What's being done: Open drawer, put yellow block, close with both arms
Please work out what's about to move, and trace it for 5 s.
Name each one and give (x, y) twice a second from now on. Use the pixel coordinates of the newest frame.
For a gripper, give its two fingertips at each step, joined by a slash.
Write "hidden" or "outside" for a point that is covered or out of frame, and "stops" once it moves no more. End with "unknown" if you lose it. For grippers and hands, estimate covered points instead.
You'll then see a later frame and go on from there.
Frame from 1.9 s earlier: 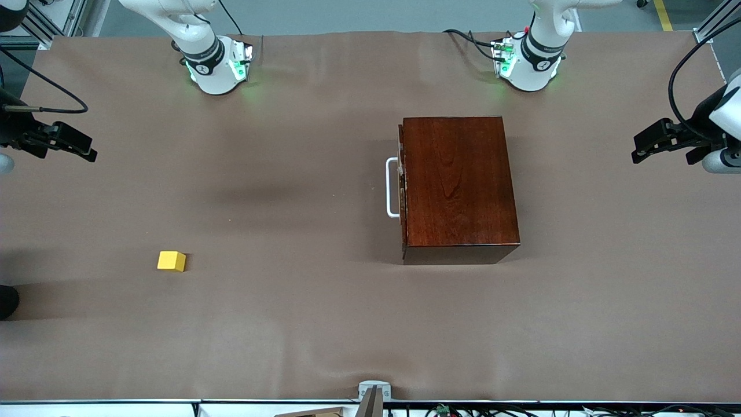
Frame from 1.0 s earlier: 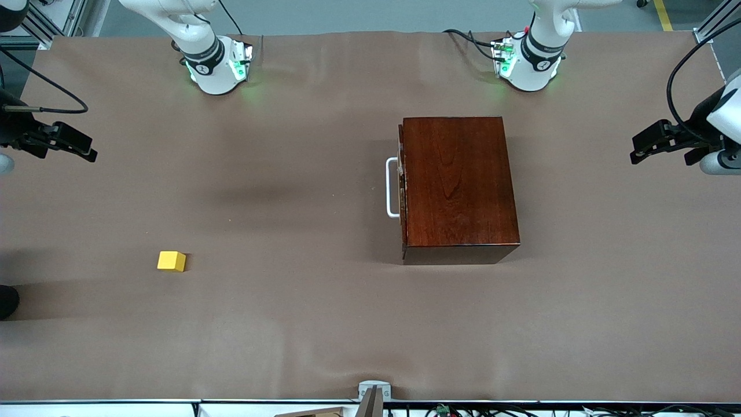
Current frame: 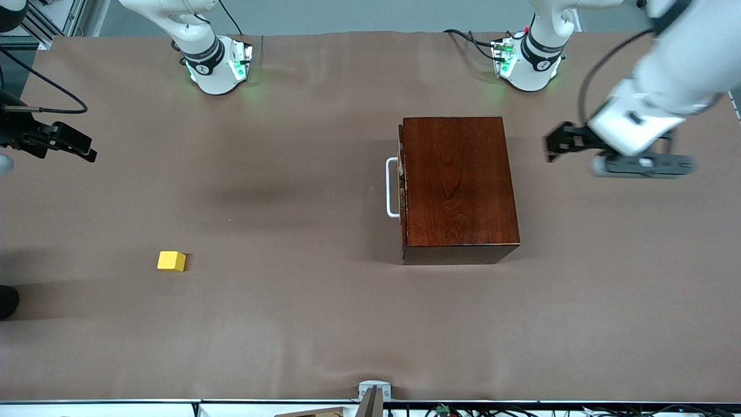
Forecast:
wooden drawer with white handle: (447, 189) (447, 189) (447, 189) (447, 189) (447, 189) (447, 189) (447, 189) (442, 189) (435, 189) (426, 189) (409, 189)
robot's left gripper: (547, 158)/(594, 159) (418, 134)/(462, 134) (351, 140)/(390, 138) (355, 160)/(389, 158) (356, 175)/(389, 176) (357, 180)/(389, 180) (359, 183)/(391, 183) (352, 189)/(384, 189) (344, 193)/(376, 192) (333, 193)/(366, 193) (317, 190)/(349, 192)
robot's right gripper: (47, 154)/(93, 158) (48, 154)/(94, 158) (48, 154)/(94, 158) (50, 156)/(95, 160) (65, 172)/(109, 174) (94, 205)/(133, 207) (118, 232)/(154, 234) (133, 246)/(168, 247) (144, 256)/(177, 255) (152, 256)/(183, 255) (162, 259)/(183, 258)

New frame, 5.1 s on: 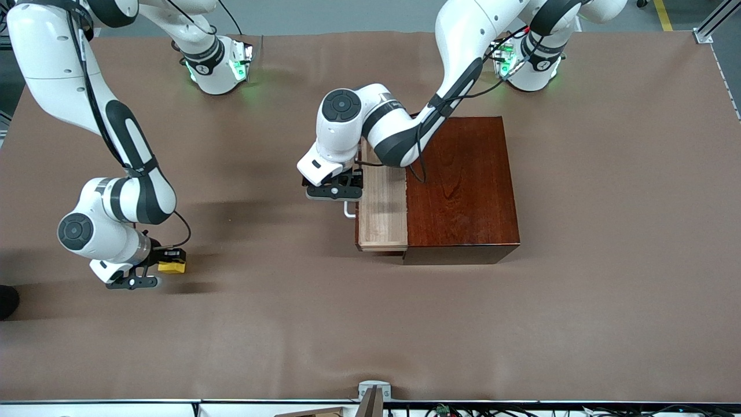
yellow block: (171, 263) (152, 287) (153, 285) (155, 283) (164, 279) (196, 268) (228, 258) (264, 244) (303, 226) (341, 209) (362, 203)
robot's left gripper: (314, 190)/(347, 191) (303, 190)/(336, 192) (301, 189)/(334, 191) (307, 187)/(339, 189) (314, 191)/(348, 190) (331, 195)/(369, 190) (431, 194)/(473, 179) (570, 192)/(611, 174) (627, 180)/(673, 173) (637, 180)/(685, 178) (634, 180)/(682, 178)
robot's right gripper: (163, 261)/(180, 260) (141, 287)/(161, 283) (129, 287)/(150, 279) (138, 288)/(158, 273) (146, 289)/(161, 269) (163, 289)/(175, 268) (201, 279)/(206, 256) (252, 262)/(252, 239) (290, 247)/(288, 225) (336, 221)/(331, 200) (358, 214)/(353, 194)

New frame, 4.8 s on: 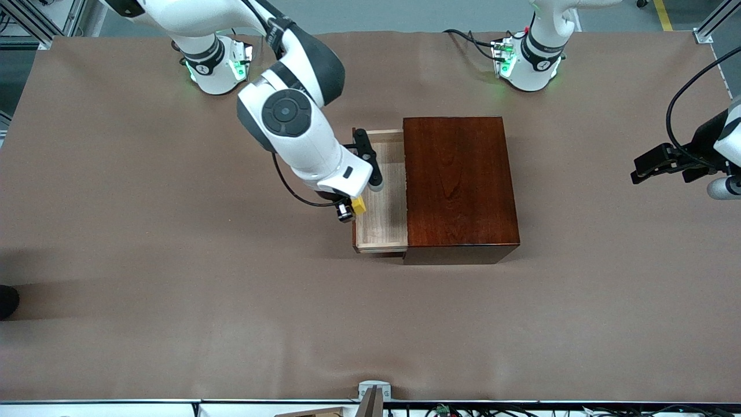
yellow block: (357, 204) (368, 202) (375, 201) stops
robot's left gripper: (635, 180)/(683, 178) (632, 181)/(679, 179) (631, 181)/(679, 180) (630, 181)/(678, 180) (630, 181)/(677, 180) (628, 181)/(676, 180) (626, 181)/(674, 181) (626, 184)/(674, 184) (621, 180)/(670, 188) (544, 158)/(586, 183) (428, 131)/(452, 169)
robot's right gripper: (352, 214)/(345, 194) (361, 211)/(358, 191) (372, 205)/(370, 185) (379, 207)/(377, 189) (381, 213)/(377, 186) (381, 211)/(377, 178) (345, 224)/(347, 188) (243, 269)/(263, 230) (141, 246)/(183, 216) (58, 197)/(109, 178) (40, 166)/(91, 160)

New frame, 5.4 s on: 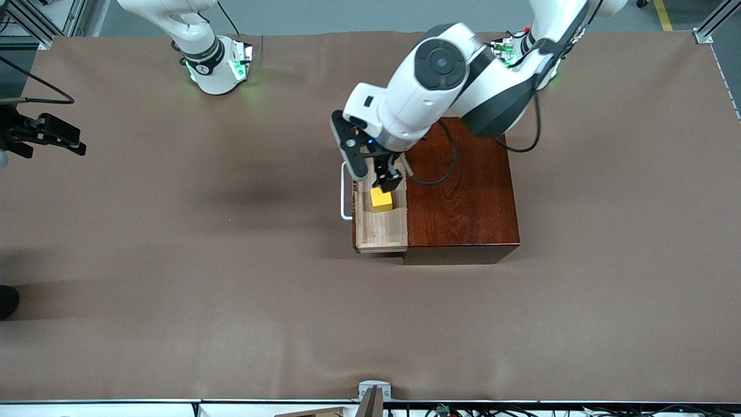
yellow block: (381, 199) (381, 199) (381, 199) (383, 199) (387, 198) (401, 199) (413, 199) hidden hidden hidden hidden
wooden drawer with white handle: (399, 190) (399, 190) (400, 190) (402, 190) (406, 190) (423, 190) (437, 189) (443, 189) (449, 189) stops
robot's left gripper: (361, 147)/(377, 183) (338, 174)/(347, 207) (334, 177)/(341, 207) (339, 180)/(345, 210) (348, 177)/(353, 207) (365, 177)/(369, 207) (383, 178)/(389, 208) (395, 177)/(402, 207) (389, 178)/(399, 206) (379, 174)/(411, 193) (466, 177)/(512, 170)
robot's right gripper: (34, 154)/(83, 151) (36, 150)/(84, 150) (44, 156)/(90, 155) (46, 158)/(91, 157) stops

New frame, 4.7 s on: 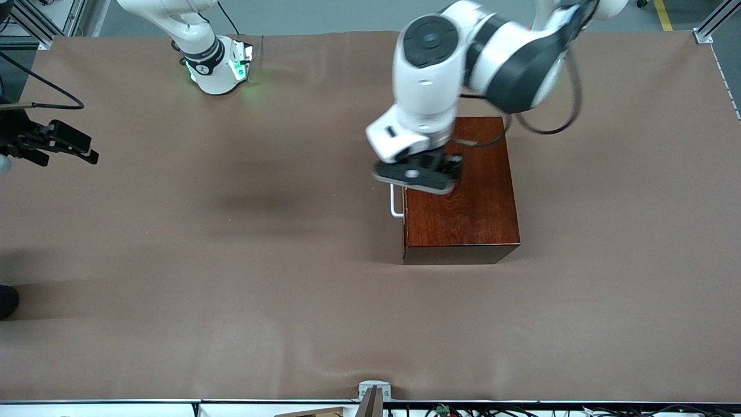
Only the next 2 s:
robot's left gripper: (398, 174)/(439, 184) (504, 181)/(552, 174) (606, 161)/(658, 160) (635, 136)/(686, 137) (636, 140)/(687, 141)

